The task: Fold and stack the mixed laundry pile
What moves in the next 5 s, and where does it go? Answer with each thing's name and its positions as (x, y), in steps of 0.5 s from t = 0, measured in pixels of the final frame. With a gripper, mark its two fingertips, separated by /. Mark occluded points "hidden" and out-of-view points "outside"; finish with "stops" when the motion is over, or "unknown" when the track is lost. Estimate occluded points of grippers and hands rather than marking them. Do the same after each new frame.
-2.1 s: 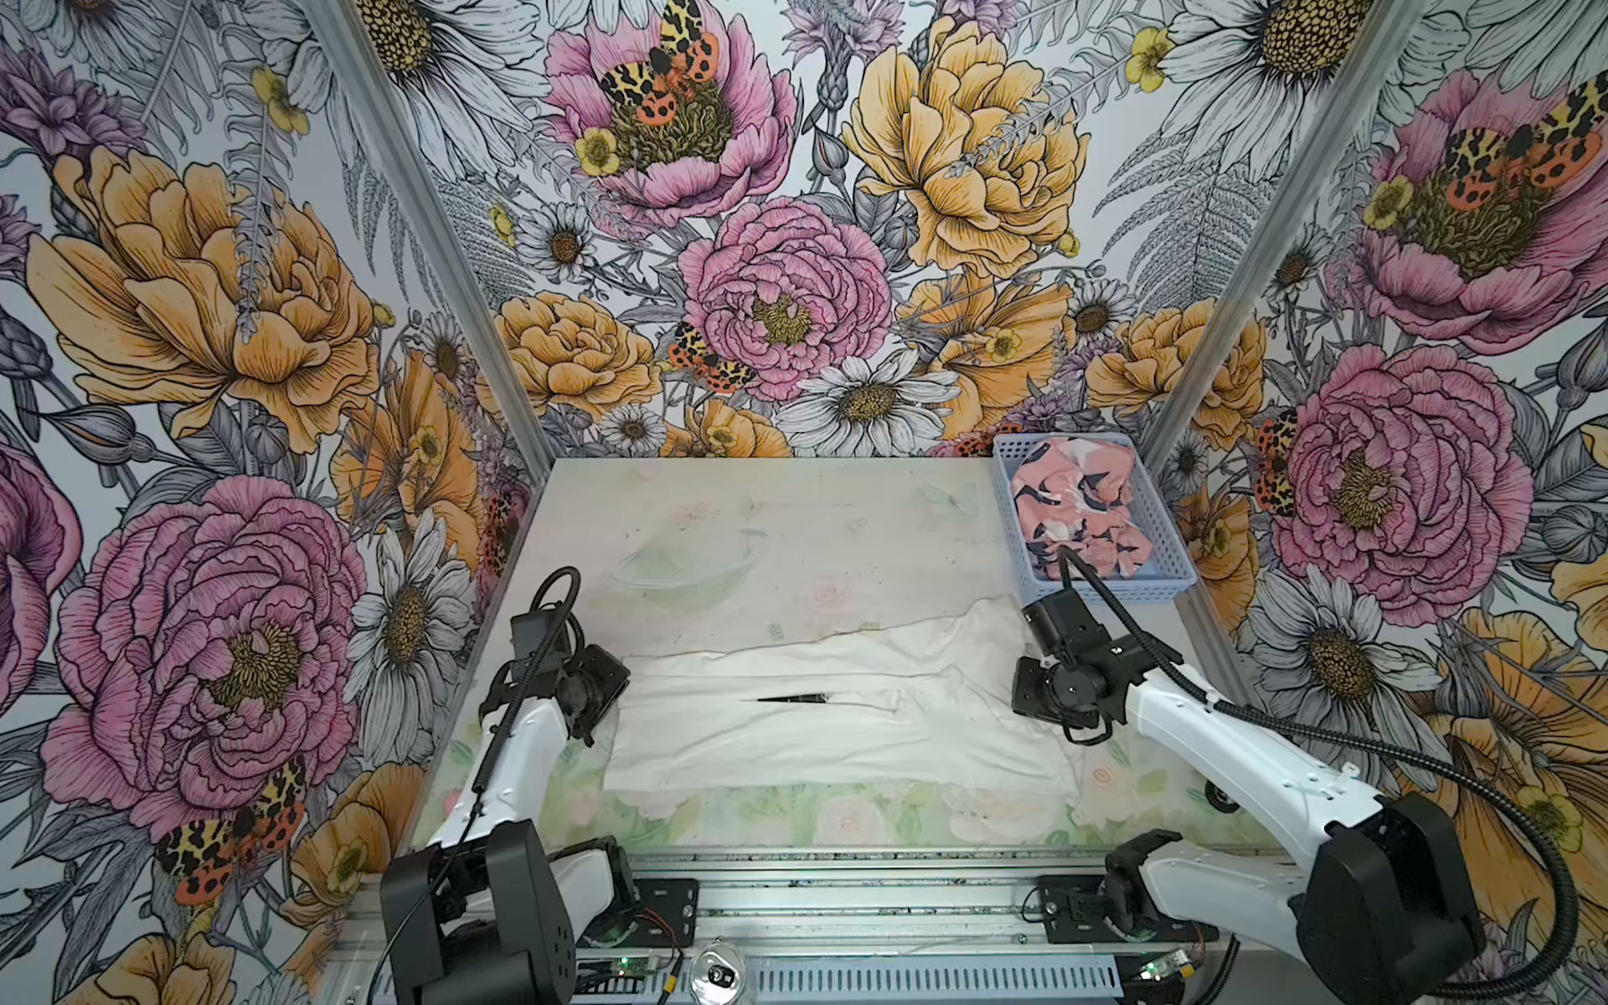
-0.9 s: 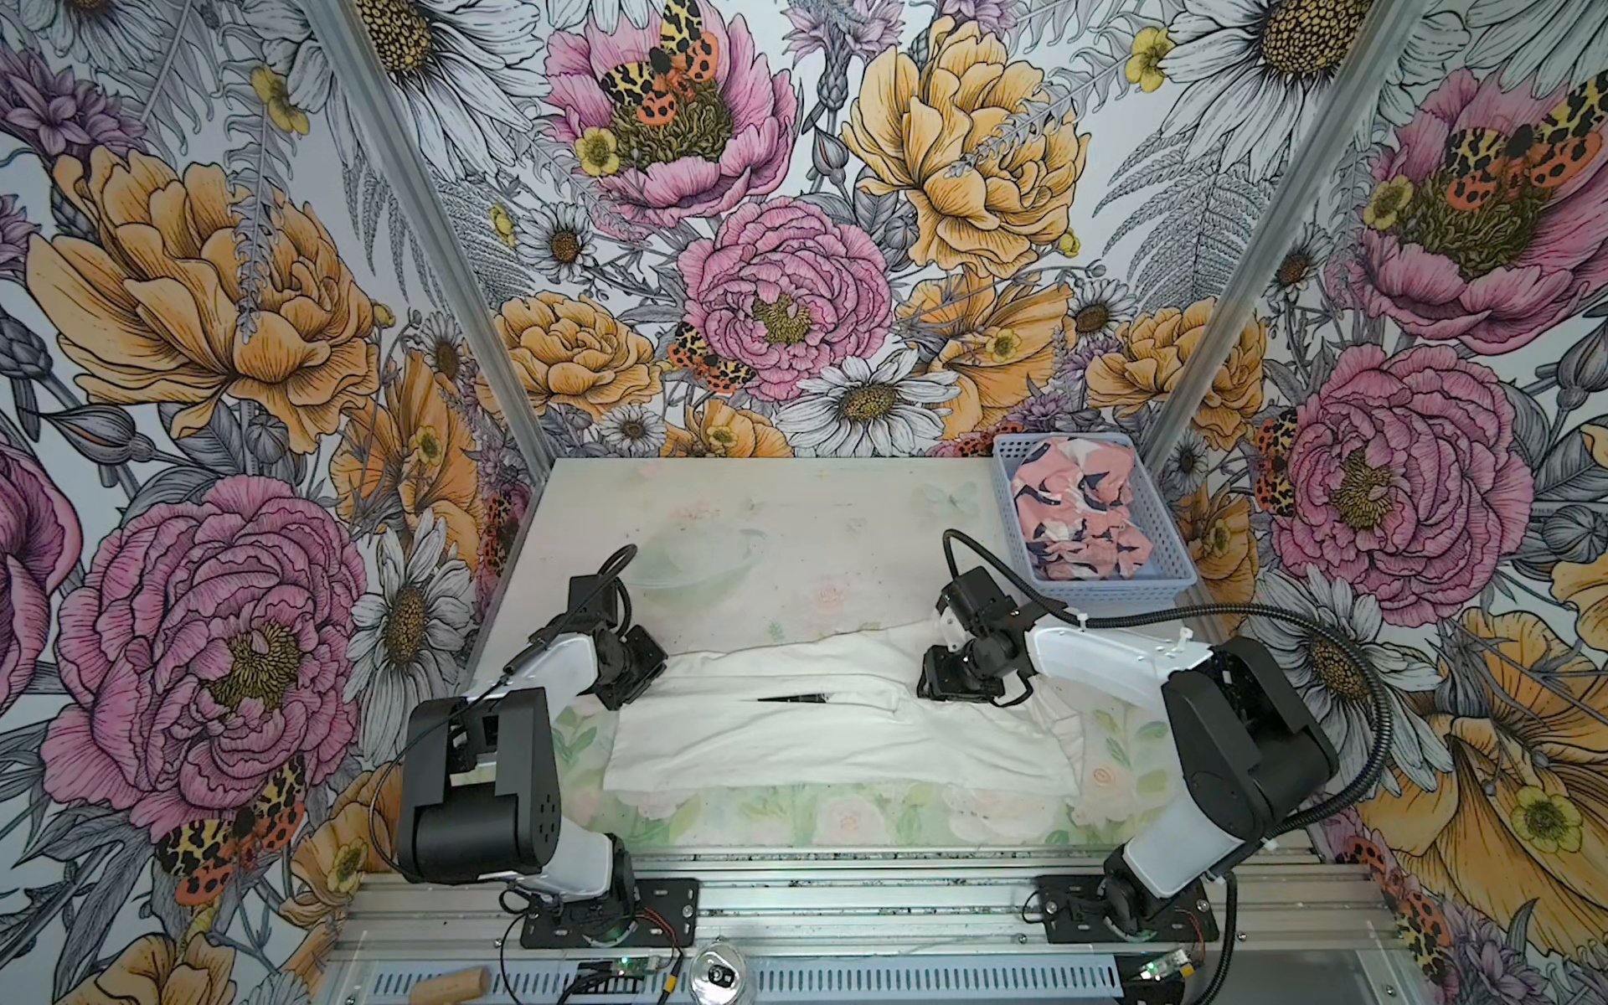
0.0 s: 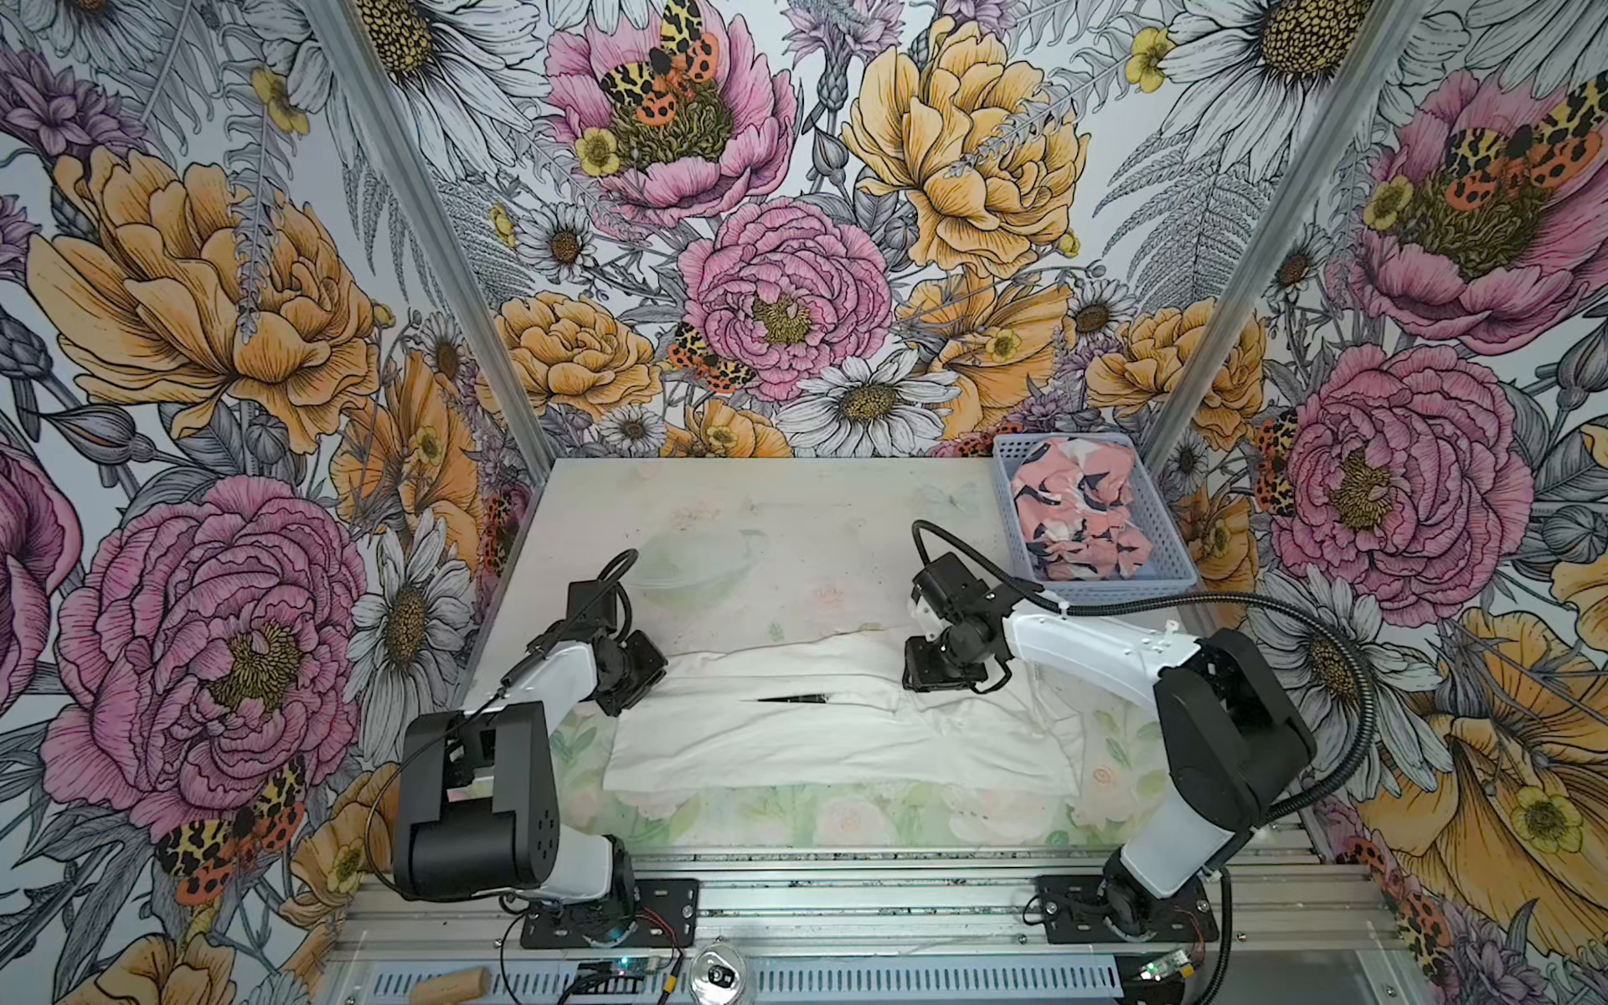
left gripper: (623, 703)/(653, 671) (623, 703)/(653, 671) (623, 719)/(658, 683) (623, 744)/(660, 703) (621, 744)/(658, 703) (633, 721)/(671, 683) (633, 716)/(668, 678) (651, 693)/(688, 661) (643, 711)/(681, 676) (633, 749)/(671, 709) (623, 734)/(661, 696)
right gripper: (907, 688)/(912, 653) (920, 751)/(922, 714) (895, 671)/(902, 636) (868, 683)/(874, 650) (854, 719)/(862, 683) (834, 678)/(842, 646) (804, 724)/(812, 688) (796, 709)/(804, 673) (801, 678)/(809, 646) (779, 714)/(786, 678) (764, 736)/(771, 701)

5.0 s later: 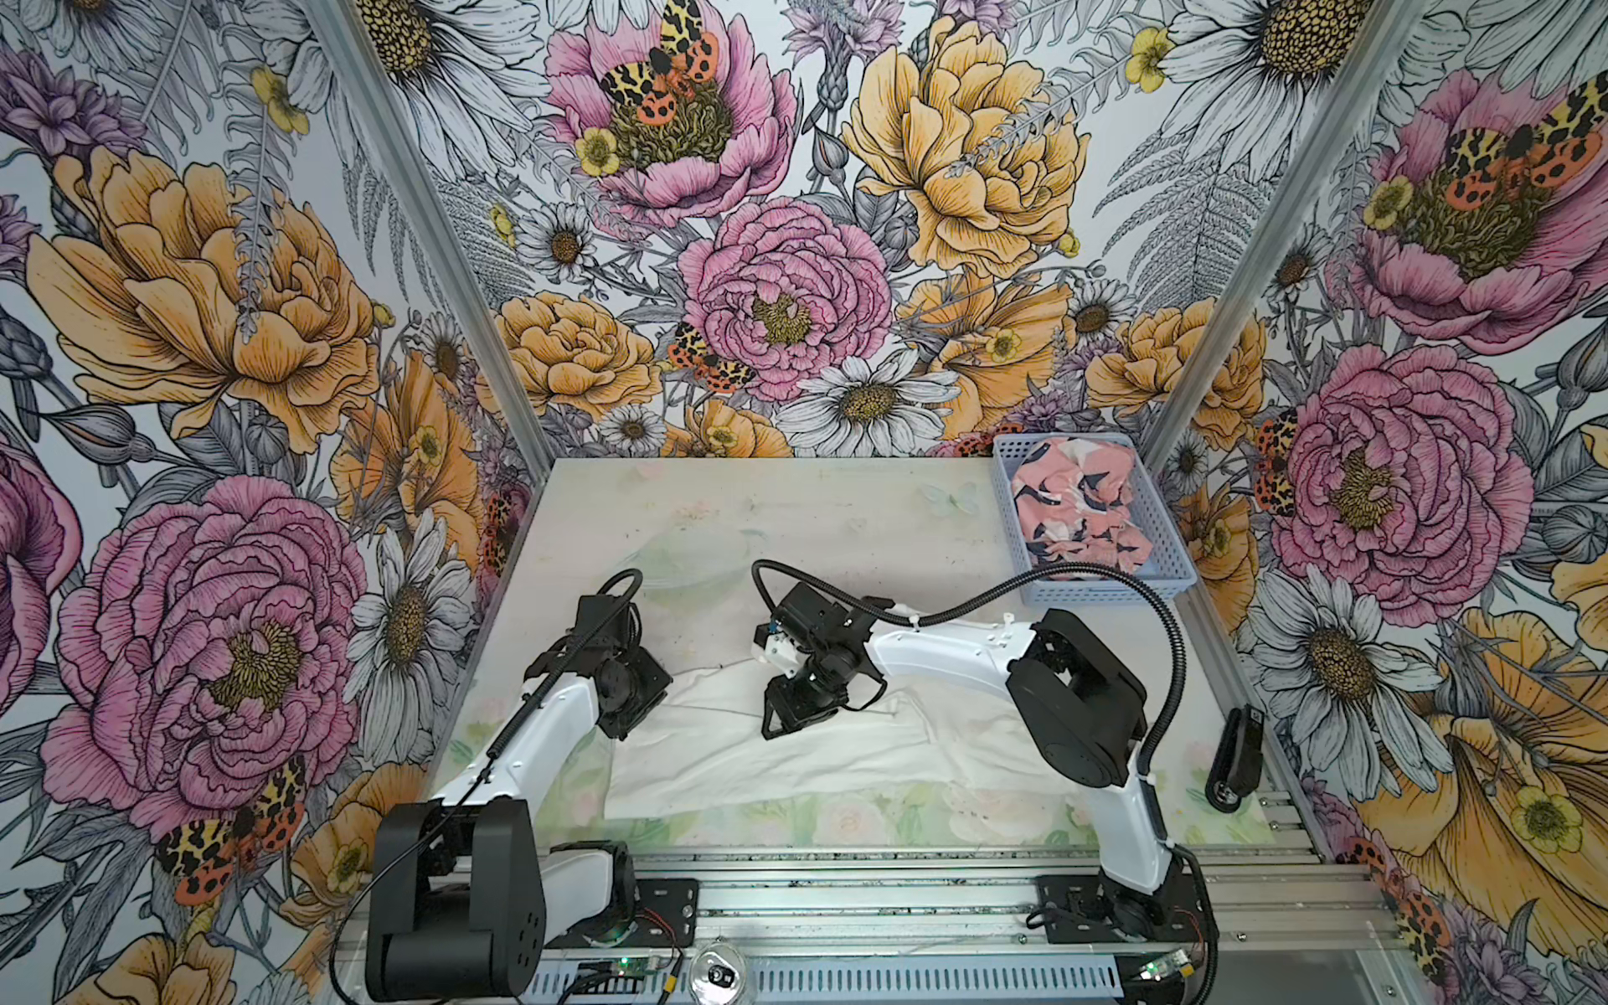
left gripper: (623, 734)/(661, 696) (628, 722)/(666, 684) (625, 742)/(665, 702) (621, 748)/(661, 707) (621, 727)/(661, 688) (609, 727)/(651, 687) (606, 729)/(648, 688) (605, 730)/(647, 689) (605, 744)/(643, 709) (610, 775)/(635, 755) (619, 771)/(643, 752)
right gripper: (764, 736)/(771, 701) (752, 722)/(760, 687) (743, 723)/(750, 687) (727, 757)/(732, 720) (728, 754)/(733, 716) (751, 729)/(758, 691) (761, 725)/(768, 687) (765, 726)/(772, 688) (769, 726)/(777, 689) (777, 726)/(785, 691) (795, 708)/(803, 673)

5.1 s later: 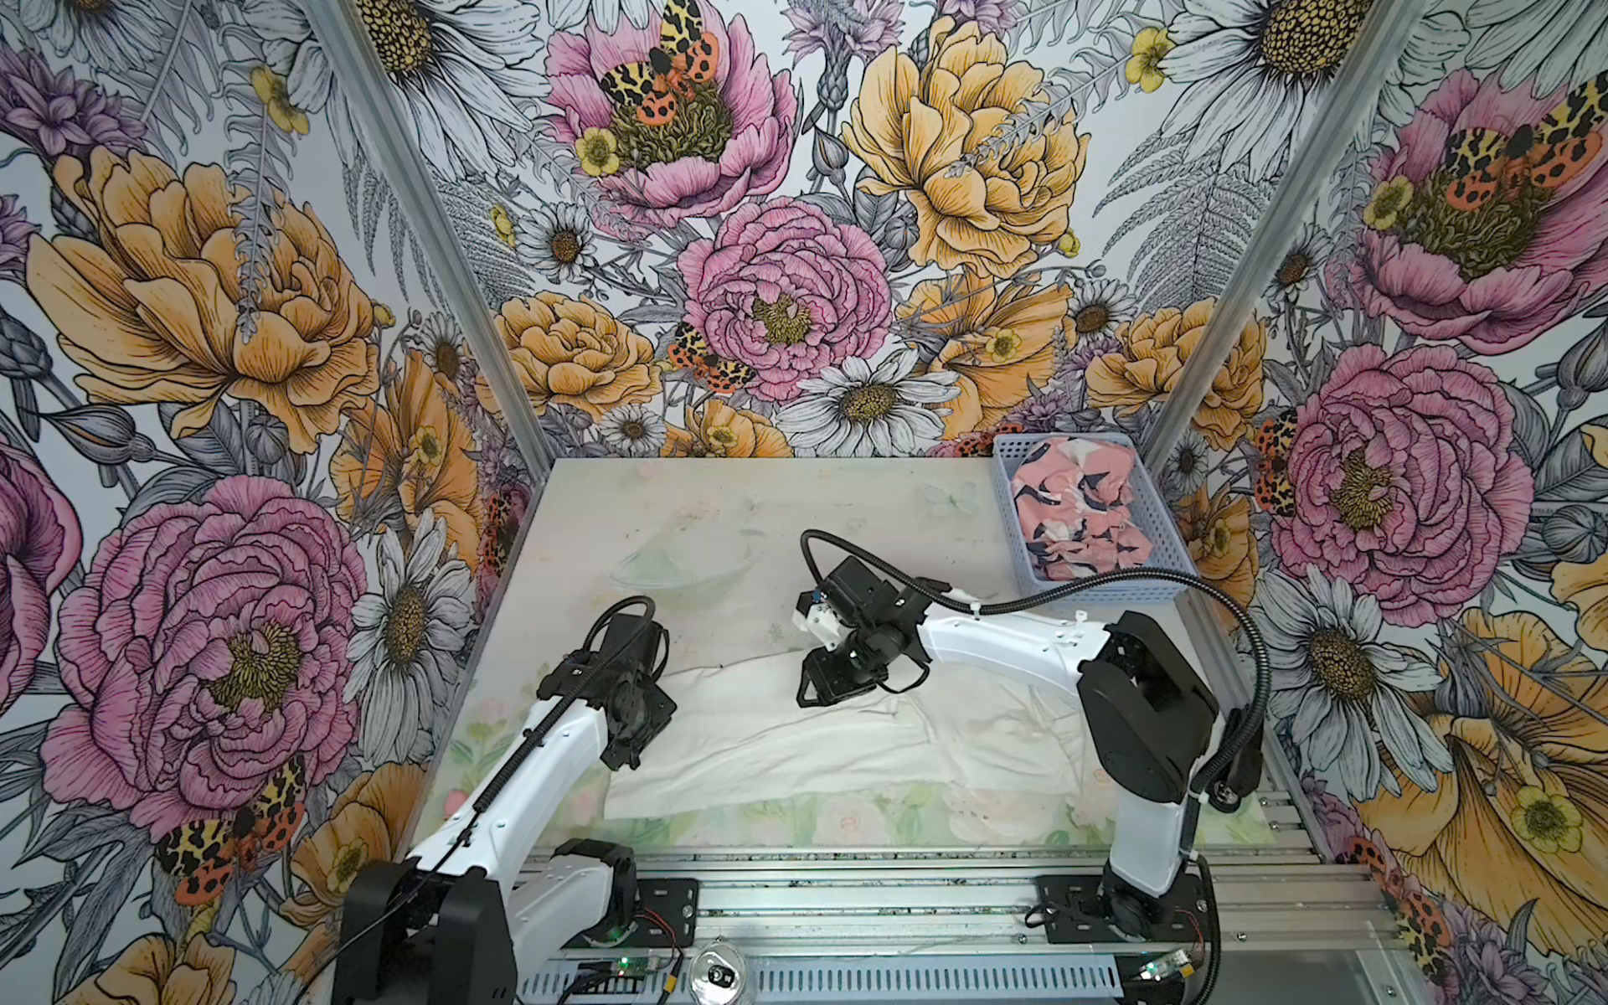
white T-shirt: (854, 716) (849, 711) (813, 697) (794, 689) (791, 688) (792, 688) (796, 683) (794, 681) stops
left gripper: (621, 769)/(646, 749) (626, 734)/(646, 716) (595, 698)/(615, 680) (580, 679)/(600, 661) (578, 675)/(598, 658) (578, 673)/(598, 656) (578, 673)/(598, 656) (578, 673)/(598, 656) (618, 664)/(646, 646) (668, 653)/(706, 633) (648, 688)/(676, 671)
right gripper: (799, 703)/(807, 668) (942, 653)/(950, 621) (951, 623)/(959, 606) (964, 627)/(970, 604) (972, 644)/(977, 609) (974, 636)/(976, 604) (981, 633)/(981, 604) (970, 665)/(967, 630) (957, 659)/(957, 623) (945, 643)/(947, 608) (895, 580)/(897, 560)

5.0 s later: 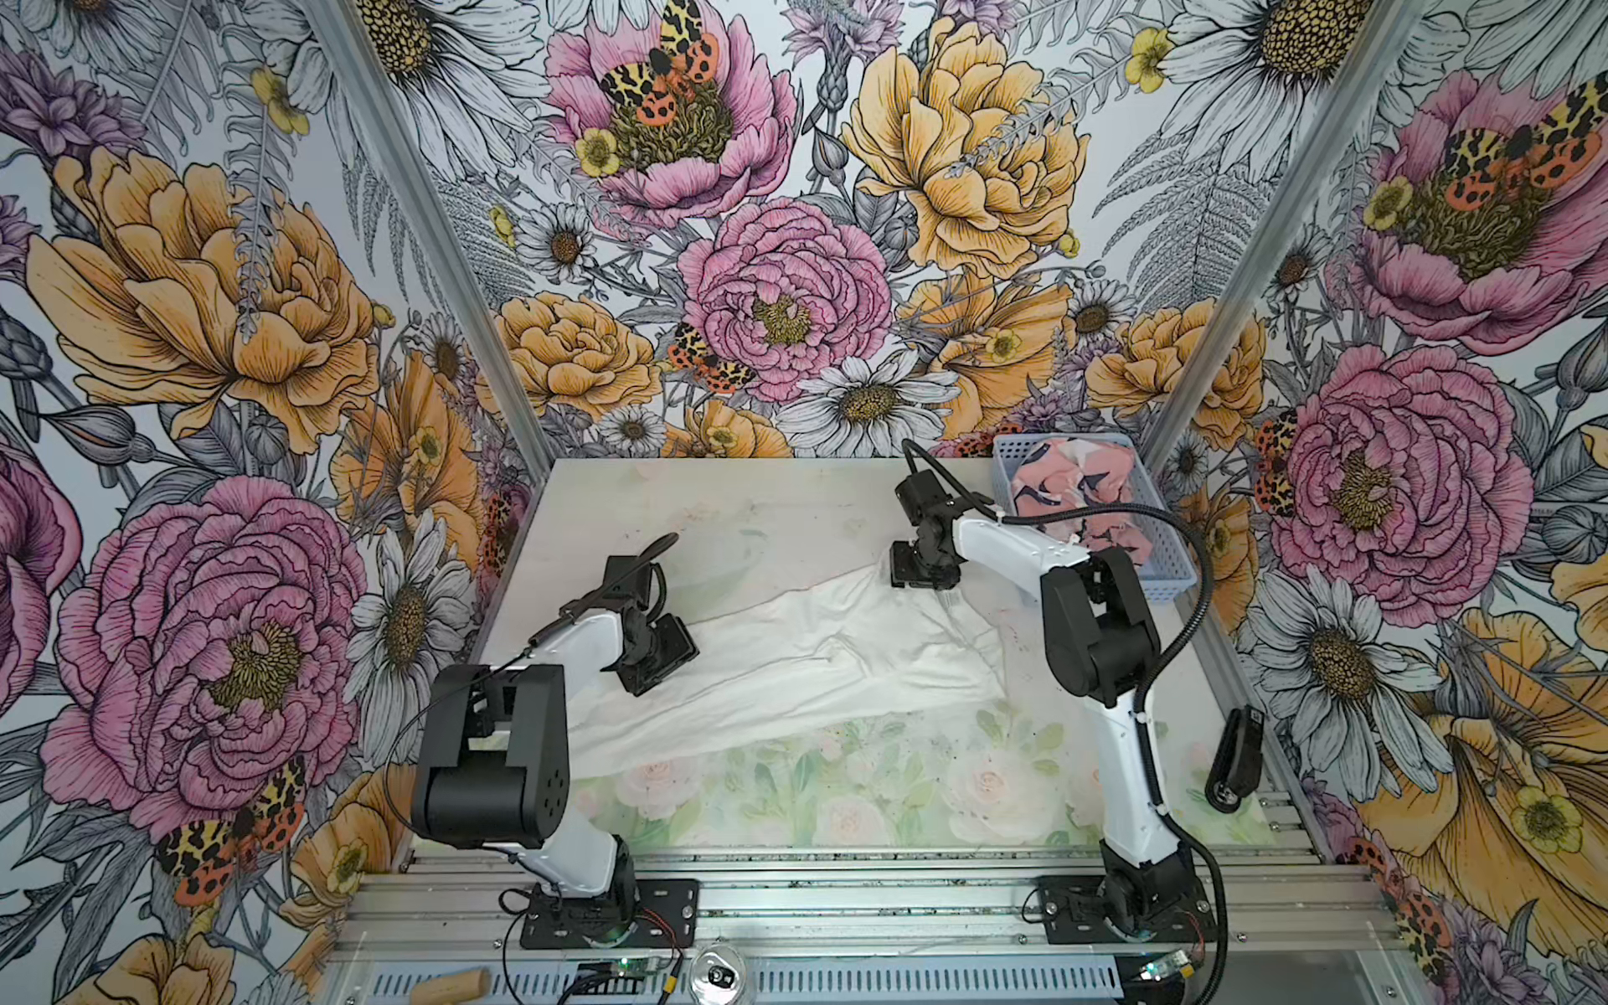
white T-shirt: (789, 671) (769, 653) (770, 654) (777, 657) (782, 660) (786, 659) (793, 646) (799, 636) stops
left gripper: (648, 688)/(676, 671) (641, 676)/(686, 651) (668, 682)/(711, 661) (730, 715)/(766, 698) (707, 755)/(747, 733) (725, 775)/(763, 754) (701, 795)/(748, 769) (670, 807)/(726, 777) (662, 803)/(718, 773) (672, 802)/(724, 777) (686, 807)/(726, 789)
right gripper: (895, 580)/(897, 560) (879, 538)/(879, 513) (881, 610)/(881, 578) (840, 561)/(843, 536) (811, 555)/(813, 531) (799, 616)/(797, 587) (812, 587)/(810, 559) (825, 563)/(823, 533) (823, 636)/(821, 600) (827, 749)/(827, 712) (851, 793)/(850, 760)

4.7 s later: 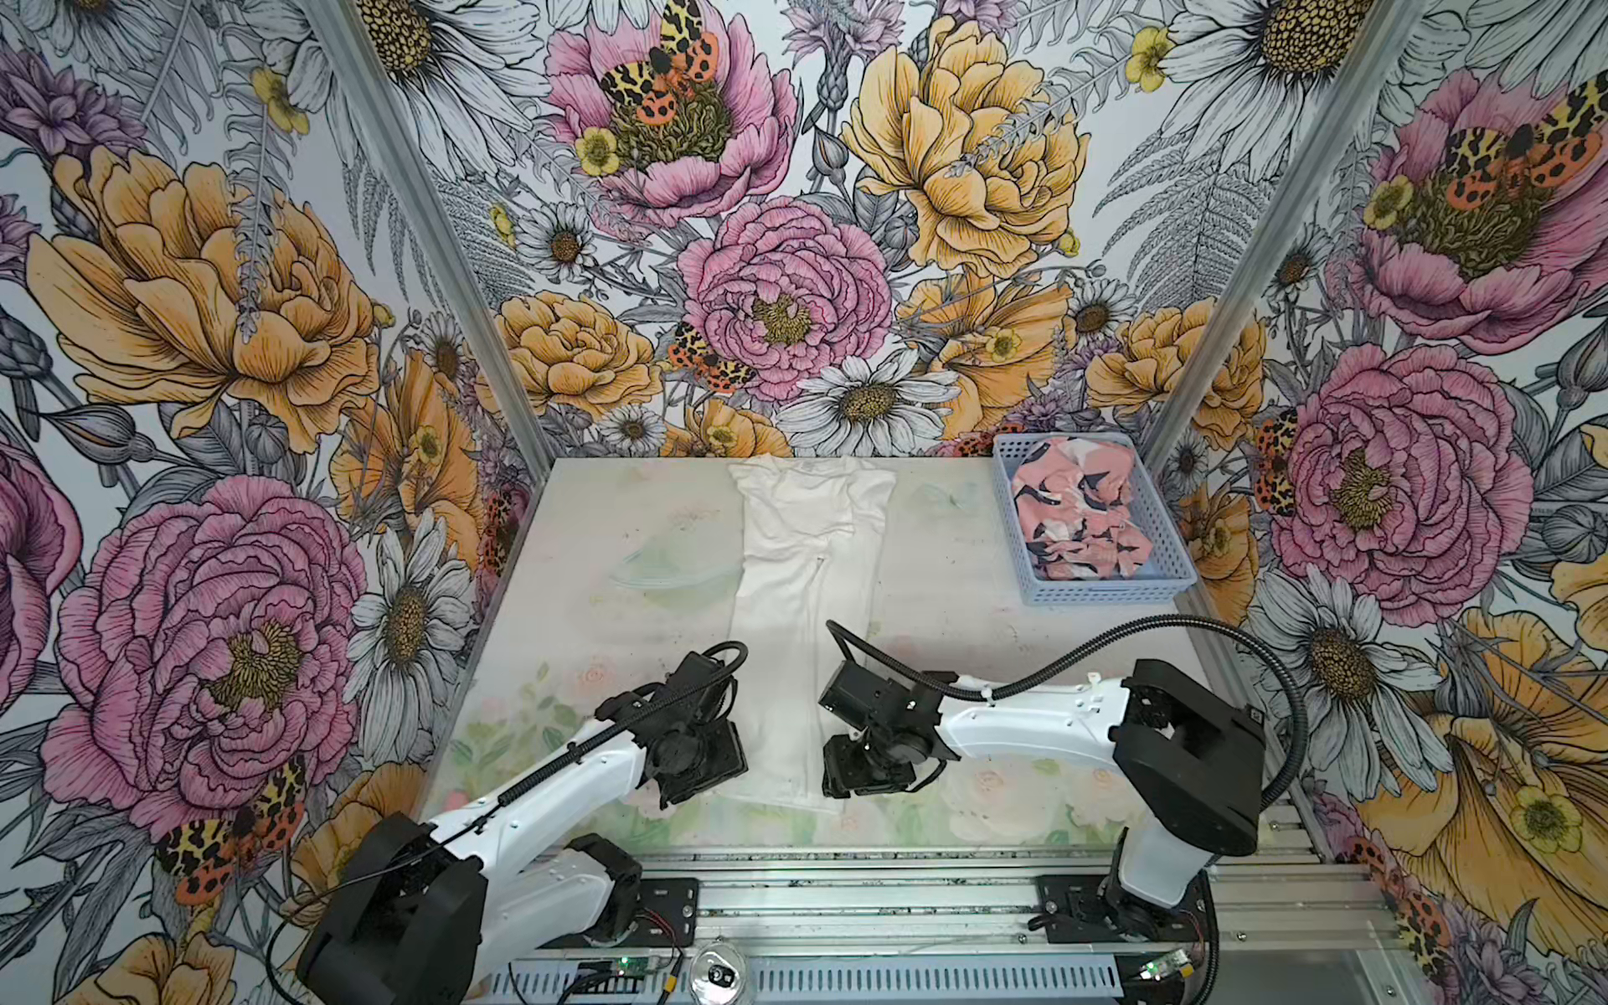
white T-shirt: (801, 636) (806, 639) (810, 643) (812, 648) (814, 641) (814, 605) (814, 594) stops
left gripper: (676, 801)/(726, 779) (693, 811)/(726, 796) (709, 817)/(729, 807) (720, 810)/(734, 803) (728, 762)/(738, 757) (736, 657)/(746, 651) (731, 609)/(747, 602) (701, 606)/(741, 590) (740, 645)/(775, 635) (733, 602)/(769, 591) (723, 624)/(763, 609)
right gripper: (829, 794)/(829, 756) (865, 792)/(864, 763) (890, 794)/(889, 772) (897, 795)/(898, 781) (898, 759)/(901, 749) (891, 652)/(894, 642) (882, 605)/(886, 590) (882, 593)/(892, 560) (852, 619)/(860, 587) (847, 577)/(857, 546) (860, 607)/(869, 574)

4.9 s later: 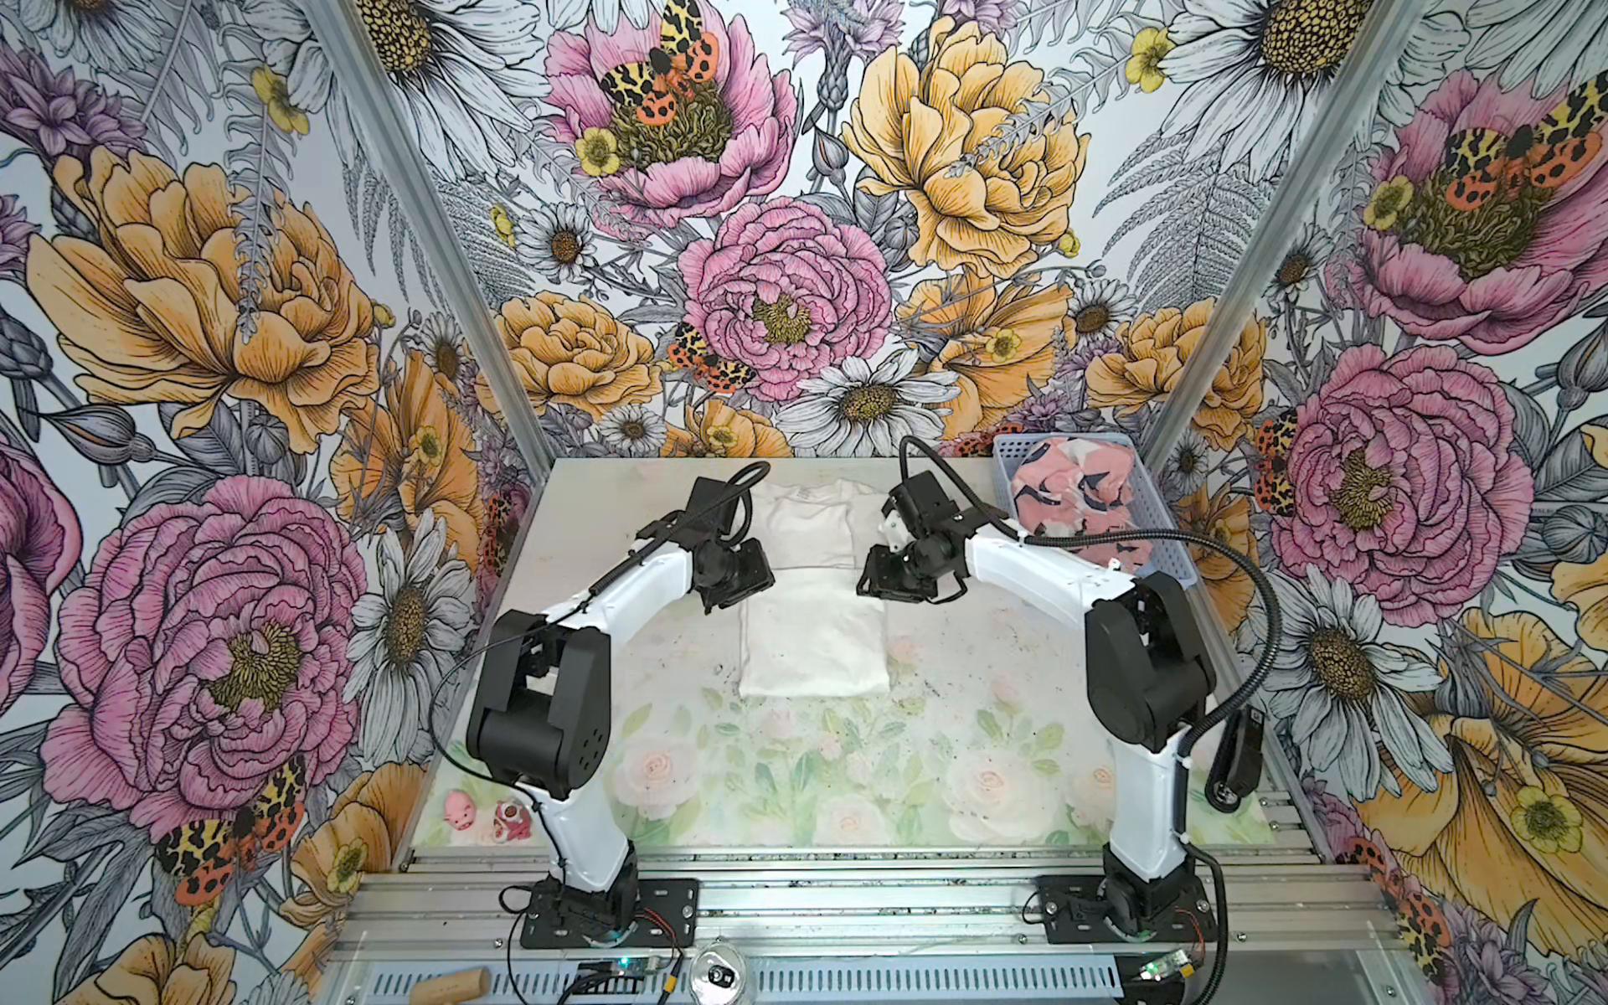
white T-shirt: (814, 590) (814, 590) (814, 590) (814, 590) (814, 590) (816, 603) (821, 642) (827, 693) stops
left gripper: (721, 608)/(761, 593) (726, 674)/(764, 661) (716, 690)/(755, 675) (713, 706)/(751, 693) (725, 699)/(751, 689) (741, 698)/(751, 693) (740, 726)/(750, 721) (739, 733)/(749, 728) (744, 641)/(758, 634) (720, 643)/(755, 628) (744, 696)/(789, 683)
right gripper: (859, 593)/(869, 560) (864, 651)/(872, 616) (874, 658)/(883, 623) (885, 689)/(888, 654) (882, 687)/(886, 659) (879, 688)/(883, 673) (893, 714)/(899, 703) (907, 734)/(912, 724) (898, 650)/(904, 638) (892, 636)/(904, 611) (862, 688)/(874, 651)

